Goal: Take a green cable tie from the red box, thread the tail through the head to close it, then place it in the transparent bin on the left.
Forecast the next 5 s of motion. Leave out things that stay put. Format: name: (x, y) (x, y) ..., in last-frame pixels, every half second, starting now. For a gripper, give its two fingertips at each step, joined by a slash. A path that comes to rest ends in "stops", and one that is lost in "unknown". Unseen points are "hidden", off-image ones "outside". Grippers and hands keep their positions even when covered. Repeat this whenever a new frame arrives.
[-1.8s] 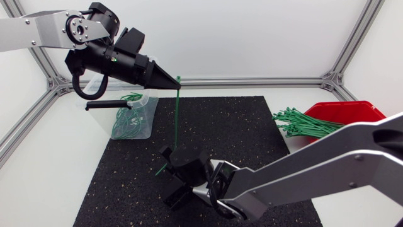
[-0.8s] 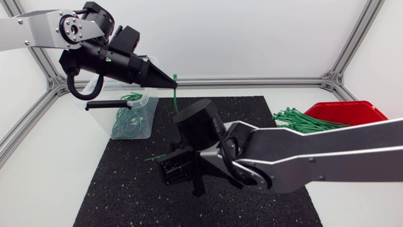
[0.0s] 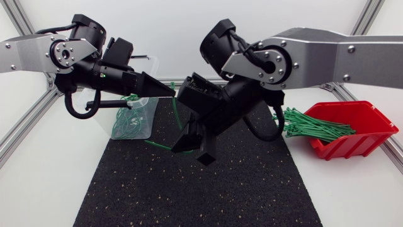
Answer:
green cable tie: (175, 128) (179, 126) (182, 122) (187, 114) (188, 112) (189, 110) (191, 110) stops
robot's left gripper: (176, 96)/(176, 96) (179, 97)/(179, 97) (180, 94)/(180, 94) (180, 90)/(180, 90) (178, 94)/(178, 94) (179, 92)/(179, 92) (180, 95)/(180, 95) (182, 94)/(182, 94) (182, 96)/(182, 96) (184, 98)/(184, 98) (181, 96)/(181, 96)
robot's right gripper: (171, 152)/(171, 152) (173, 150)/(173, 150) (179, 136)/(179, 136) (186, 122)/(186, 122) (186, 114)/(186, 114) (188, 110)/(188, 110) (189, 108)/(189, 108) stops

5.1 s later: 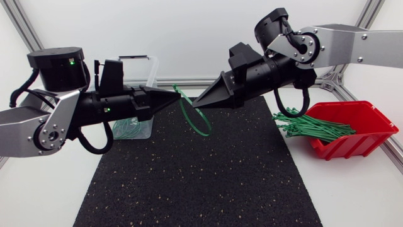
robot's left gripper: (181, 97)/(181, 97) (185, 103)/(185, 103) (186, 104)/(186, 104) (186, 104)/(186, 104) (185, 103)/(185, 103) (185, 103)/(185, 103) (185, 103)/(185, 103) (187, 104)/(187, 104) (186, 101)/(186, 101) (184, 96)/(184, 96) (185, 96)/(185, 96)
robot's right gripper: (190, 106)/(190, 106) (191, 111)/(191, 111) (189, 99)/(189, 99) (184, 104)/(184, 104) (184, 110)/(184, 110) (187, 108)/(187, 108) (184, 99)/(184, 99) (184, 99)/(184, 99) (183, 94)/(183, 94) stops

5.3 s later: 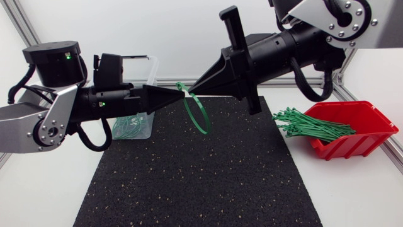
robot's right gripper: (186, 92)/(186, 92) (184, 93)/(184, 93) (184, 94)/(184, 94) (185, 93)/(185, 93) (183, 95)/(183, 95) (187, 91)/(187, 91) (188, 91)/(188, 91) (183, 86)/(183, 86) (176, 88)/(176, 89) (174, 82)/(179, 91) (185, 79)/(189, 88)

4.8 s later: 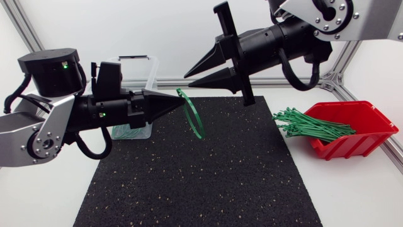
green cable tie: (192, 113) (190, 115) (193, 118) (194, 119) (194, 118) (194, 117) (196, 120) (192, 114) (171, 94) (124, 59) (125, 83)
robot's left gripper: (186, 102)/(186, 102) (186, 103)/(186, 103) (189, 106)/(189, 106) (191, 107)/(191, 107) (192, 106)/(192, 106) (191, 109)/(191, 109) (192, 108)/(192, 108) (191, 108)/(191, 108) (163, 82)/(163, 82) (112, 43)/(113, 43) (104, 56)/(116, 59)
robot's right gripper: (182, 77)/(186, 86) (178, 88)/(182, 96) (173, 89)/(178, 96) (176, 92)/(178, 95) (178, 91)/(178, 92) (177, 98)/(177, 98) (180, 92)/(184, 98) (197, 94)/(203, 96) (230, 83)/(236, 83) (247, 67)/(254, 67) (259, 53)/(281, 51)

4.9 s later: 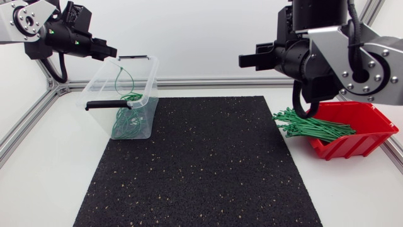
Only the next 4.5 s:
green cable tie: (124, 81) (127, 90) (130, 99) stops
robot's left gripper: (107, 53)/(112, 54) (102, 62)/(126, 70) (94, 60)/(120, 68) (83, 53)/(113, 61) (81, 55)/(112, 63) (66, 62)/(100, 66) (57, 82)/(94, 86) (44, 105)/(84, 108) (43, 126)/(81, 128) (47, 141)/(83, 142)
robot's right gripper: (261, 53)/(274, 52) (277, 52)/(319, 50) (311, 85)/(357, 85) (332, 106)/(380, 107) (345, 106)/(395, 108) (332, 117)/(377, 117) (316, 135)/(353, 133) stops

